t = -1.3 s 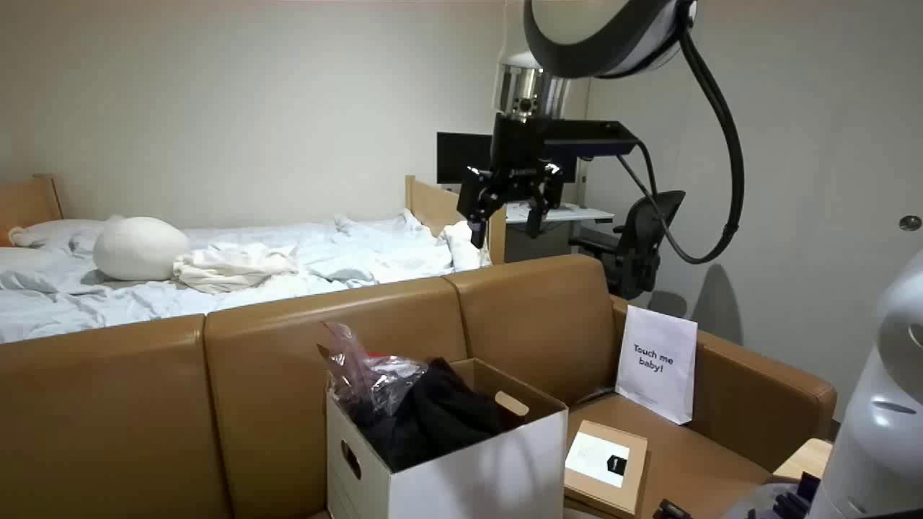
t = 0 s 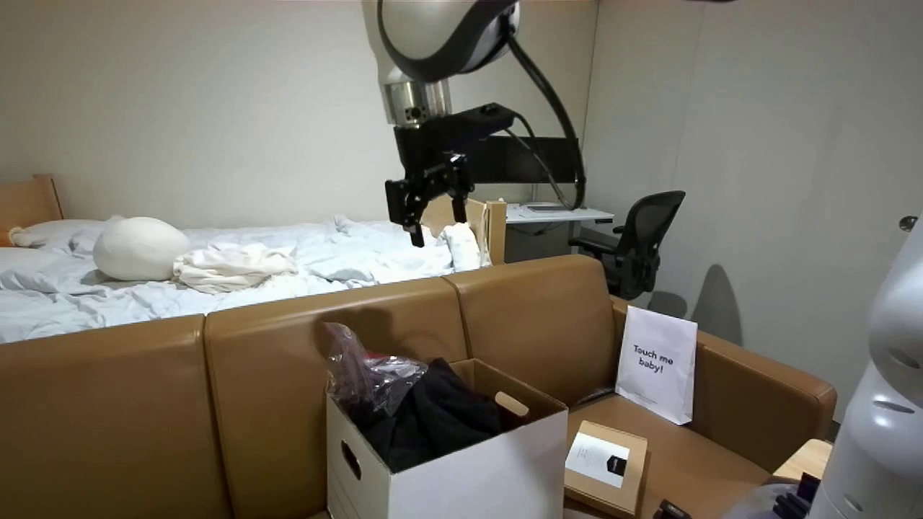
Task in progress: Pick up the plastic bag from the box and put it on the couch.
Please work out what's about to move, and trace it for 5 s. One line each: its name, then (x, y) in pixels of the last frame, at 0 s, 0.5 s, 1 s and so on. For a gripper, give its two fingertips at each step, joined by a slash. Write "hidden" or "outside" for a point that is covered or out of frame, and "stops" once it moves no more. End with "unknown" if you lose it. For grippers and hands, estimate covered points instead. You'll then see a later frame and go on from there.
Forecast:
clear plastic bag: (375, 379) (375, 379) (375, 379) (375, 379) (376, 383) (378, 388) (390, 384) (402, 380) (441, 357) (502, 319) (564, 281)
black robot gripper: (420, 245)/(461, 222) (389, 284)/(429, 258) (358, 323)/(397, 295) (330, 360)/(367, 330) (342, 371)/(373, 347) (354, 383)/(379, 364) (368, 365)/(386, 351) (383, 345)/(393, 337) (424, 315)/(431, 310) (489, 276)/(496, 273) (554, 238)/(561, 236)

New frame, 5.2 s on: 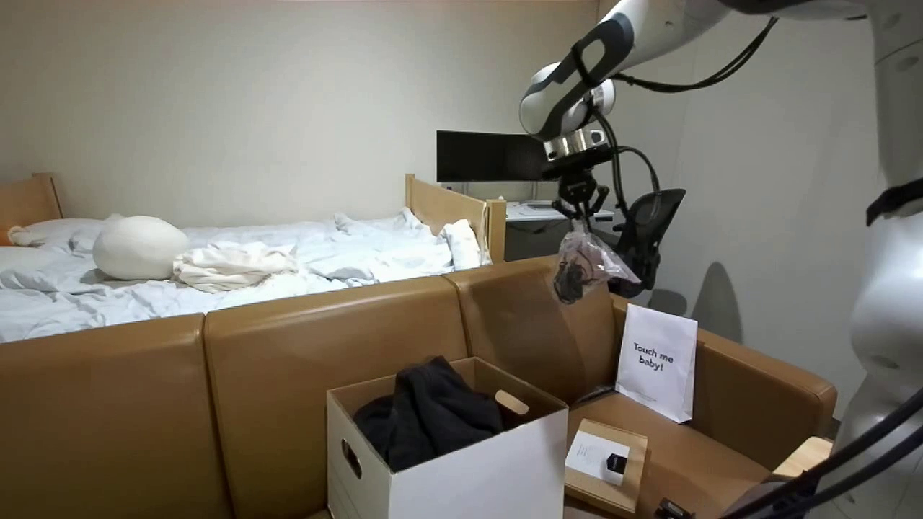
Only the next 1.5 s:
clear plastic bag: (588, 265) (620, 394) (601, 385) (601, 385)
small flat cardboard box with white label: (604, 466) (600, 441) (594, 463) (594, 463)
black robot gripper: (580, 222)/(587, 221) (615, 220)/(650, 215) (546, 254)/(584, 246) (490, 304)/(522, 284)

